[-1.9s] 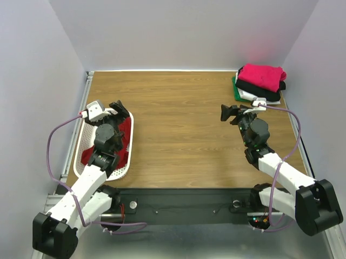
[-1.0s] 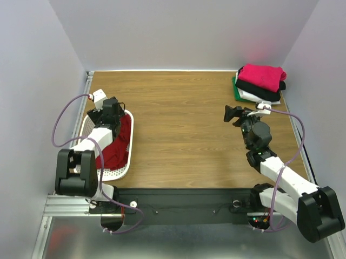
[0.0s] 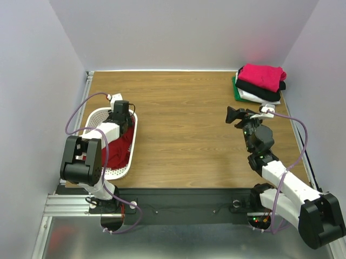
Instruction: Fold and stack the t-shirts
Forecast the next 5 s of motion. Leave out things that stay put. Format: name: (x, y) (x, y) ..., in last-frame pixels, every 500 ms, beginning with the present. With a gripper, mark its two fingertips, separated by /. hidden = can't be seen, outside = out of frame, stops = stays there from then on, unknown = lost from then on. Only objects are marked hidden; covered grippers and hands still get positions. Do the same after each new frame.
dark red t-shirt: (112, 146) (115, 142) (153, 101) (176, 110) (181, 128) (173, 132) (170, 132) (169, 132) (174, 129) (179, 120) (185, 114)
robot's left gripper: (120, 123)/(127, 121) (122, 114)/(122, 114) (155, 59)/(155, 59) (182, 66)/(182, 66) (174, 114)/(188, 118) (159, 120)/(173, 122) (151, 120)/(166, 121) (146, 120)/(161, 120) (160, 121)/(167, 122) (154, 95)/(154, 95) (134, 96)/(134, 96)
robot's right gripper: (229, 106)/(246, 108) (230, 105)/(247, 108) (229, 107)/(246, 110) (233, 107)/(250, 111) (229, 108)/(246, 113) (204, 117)/(218, 117) (183, 124)/(195, 121) (182, 126)/(182, 126) (194, 114)/(194, 114) (221, 99)/(221, 99) (232, 107)/(247, 112)

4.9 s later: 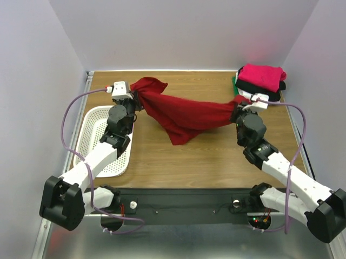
dark red t-shirt: (184, 112) (188, 123) (190, 128) (190, 128) (190, 127) (190, 125) (188, 125) (185, 117) (183, 109) (180, 124) (180, 124)
robot's left gripper: (134, 91)/(134, 91) (143, 105)/(144, 105) (145, 105)/(146, 105) (146, 105)/(146, 105) (145, 100)/(146, 100) (144, 93)/(144, 93) (144, 93)/(145, 93) (144, 89)/(144, 89) (138, 80)/(138, 80) (138, 104)/(138, 104) (139, 105)/(140, 105)
robot's right gripper: (236, 102)/(240, 103) (214, 103)/(232, 106) (204, 103)/(219, 104) (202, 111)/(216, 112) (210, 111)/(210, 111) (208, 103)/(214, 103) (207, 116)/(210, 116) (208, 105)/(208, 105) (210, 105)/(210, 105) (201, 124)/(218, 123) (211, 121)/(225, 122)

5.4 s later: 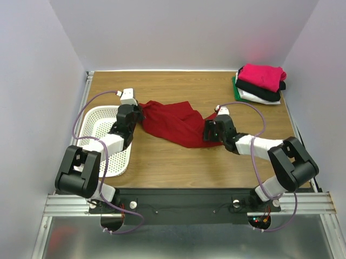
dark red t-shirt: (180, 124) (180, 126) (180, 126) (180, 126) (180, 126) (180, 126) (183, 127) (190, 124) (194, 120) (194, 113) (189, 99)
robot's left gripper: (141, 106)/(141, 106) (141, 106)/(141, 106) (141, 106)/(141, 106) (141, 106)/(141, 106) (141, 106)/(141, 106) (141, 106)/(141, 106) (140, 106)/(140, 106) (138, 102)/(138, 102) (136, 101)/(136, 101) (132, 88)/(132, 88) (119, 71)/(119, 71)
robot's right gripper: (203, 133)/(215, 133) (193, 142)/(204, 139) (191, 147)/(199, 143) (198, 132)/(208, 130) (198, 135)/(206, 134) (200, 139)/(200, 139) (212, 120)/(212, 120) (224, 110)/(224, 110) (238, 94)/(238, 94) (242, 81)/(242, 81) (256, 65)/(256, 65)

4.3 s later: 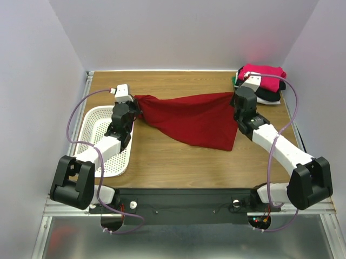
dark red t-shirt: (195, 118) (191, 104) (187, 91) (194, 100) (193, 104) (192, 87) (201, 89) (204, 124) (190, 138) stops
robot's left gripper: (135, 98)/(135, 98) (122, 73)/(122, 73) (118, 73)/(119, 73) (121, 75)/(121, 75) (139, 62)/(139, 62) (141, 49)/(141, 49) (129, 65)/(129, 66) (130, 84)/(130, 84) (143, 79)/(156, 79) (148, 70)/(162, 69) (160, 84)/(173, 82)
robot's right gripper: (240, 92)/(240, 92) (248, 68)/(248, 68) (272, 62)/(272, 62) (288, 57)/(288, 57) (255, 51)/(255, 51) (260, 41)/(260, 41) (293, 50)/(293, 50) (327, 53)/(327, 53) (256, 77)/(257, 78) (239, 73)/(252, 77) (221, 93)/(233, 96)

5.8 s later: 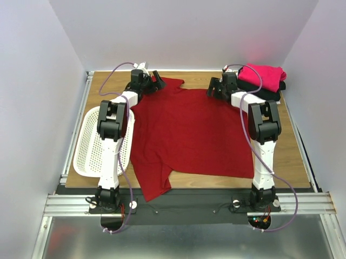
dark red t-shirt: (189, 133) (188, 129) (188, 126) stops
robot's left gripper: (156, 87)/(167, 83) (151, 83)/(161, 78) (147, 77)/(158, 72) (149, 75)/(165, 74) (136, 109)/(154, 104) (151, 148)/(167, 143) (156, 178)/(172, 173) (148, 188)/(164, 182) (145, 190)/(160, 184) (152, 191)/(159, 188) (159, 177)/(159, 177)
robot's right gripper: (206, 92)/(218, 95) (202, 86)/(213, 88) (198, 81)/(210, 83) (201, 86)/(216, 87) (209, 87)/(224, 88) (212, 102)/(227, 104) (216, 108)/(231, 110) (217, 109)/(233, 111) stops

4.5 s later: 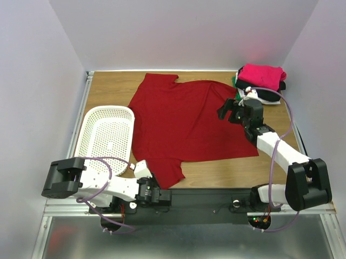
dark red t-shirt: (188, 125) (188, 125) (188, 122) (189, 121) (189, 120) (189, 120) (189, 120) (189, 120) (189, 119) (188, 114) (188, 109)
robot's left gripper: (152, 191)/(159, 188) (159, 177)/(159, 177) (156, 146)/(156, 146) (157, 140)/(158, 140) (157, 140)/(158, 140) (155, 138)/(155, 138) (155, 138)/(155, 138) (154, 136)/(154, 136) (154, 137)/(155, 137) (157, 119)/(157, 119) (156, 108)/(157, 108)
robot's right gripper: (218, 110)/(233, 112) (219, 109)/(235, 112) (221, 111)/(237, 115) (235, 127)/(252, 135) (238, 142)/(254, 151) (240, 145)/(255, 155) (245, 149)/(250, 152) (246, 151)/(246, 151) (247, 147)/(247, 147) (246, 131)/(246, 131) (245, 119)/(245, 119)

